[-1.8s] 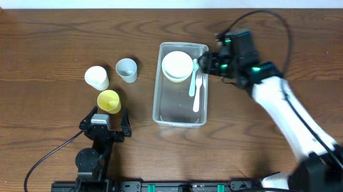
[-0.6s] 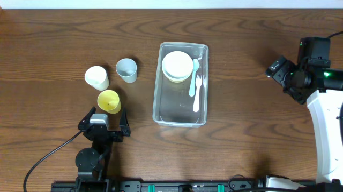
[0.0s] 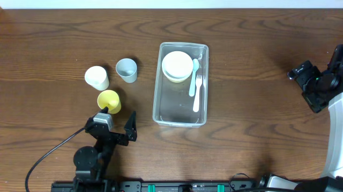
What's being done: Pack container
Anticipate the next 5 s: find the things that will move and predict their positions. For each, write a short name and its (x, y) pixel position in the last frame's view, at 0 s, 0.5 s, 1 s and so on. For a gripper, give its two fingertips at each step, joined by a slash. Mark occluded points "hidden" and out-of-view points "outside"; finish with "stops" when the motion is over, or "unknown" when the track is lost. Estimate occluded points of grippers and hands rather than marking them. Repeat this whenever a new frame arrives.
robot's left gripper: (106, 108)/(133, 112) (107, 88)/(135, 89) (112, 97)/(136, 93) (105, 96)/(129, 92) (108, 100)/(129, 97) (118, 104)/(124, 103) (119, 109)/(120, 109) (130, 93)/(131, 93) (177, 89)/(177, 90) (178, 94)/(178, 94) (170, 93)/(177, 96)

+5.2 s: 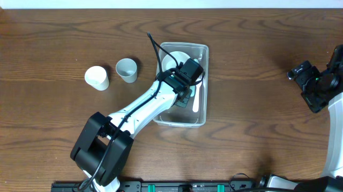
grey-blue cup: (127, 70) hidden hidden (127, 72) (126, 75) (126, 78) (121, 72) hidden hidden hidden hidden
robot's left gripper: (170, 93)/(177, 96) (163, 63)/(177, 68) (112, 51)/(128, 51) (124, 63)/(138, 64) (131, 76)/(141, 76) (134, 80)/(135, 80) (142, 72)/(142, 73) (167, 109)/(167, 110) (181, 118)/(181, 118) (178, 116)/(179, 116) (175, 108)/(176, 108)

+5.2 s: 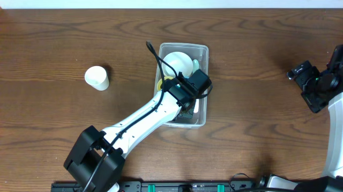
robot's left gripper: (176, 107)/(177, 107) (175, 109)/(178, 110) (171, 110)/(178, 112) (169, 100)/(180, 102) (126, 73)/(145, 71) (93, 68)/(111, 63) (101, 78)/(112, 76) (109, 85)/(109, 85) (126, 71)/(126, 71) (186, 93)/(186, 93) (192, 101)/(193, 101)

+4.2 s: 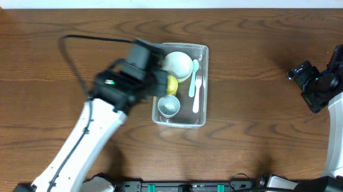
grey-blue cup: (169, 106) hidden hidden hidden hidden hidden hidden hidden hidden (165, 111) (165, 112)
robot's left gripper: (158, 79)/(158, 79) (192, 99)/(192, 99) (194, 99)/(195, 99) (194, 100)/(194, 100) (194, 100)/(194, 100) (193, 99)/(195, 101) (189, 100)/(196, 105) (189, 102)/(195, 107) (190, 106)/(192, 107) (186, 110)/(187, 111) (188, 104)/(189, 104)

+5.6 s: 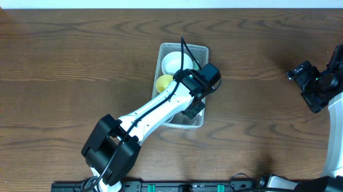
robot's left gripper: (185, 106)/(185, 107) (183, 104)/(188, 110) (184, 99)/(193, 109) (174, 77)/(194, 93) (109, 62)/(144, 62) (59, 100)/(101, 96) (18, 153)/(60, 138) (55, 108)/(88, 100) (86, 109)/(114, 105) (91, 111)/(118, 107) (91, 111)/(118, 108)

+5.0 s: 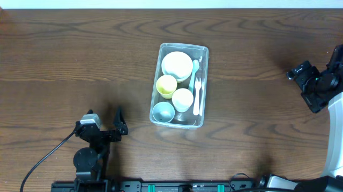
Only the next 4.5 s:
robot's right gripper: (290, 74)/(306, 98) (290, 74)/(306, 98) (260, 72)/(281, 91) (222, 73)/(254, 76) (270, 47)/(310, 47) (257, 94)/(292, 88) (245, 105)/(276, 98) (239, 110)/(266, 106) stops

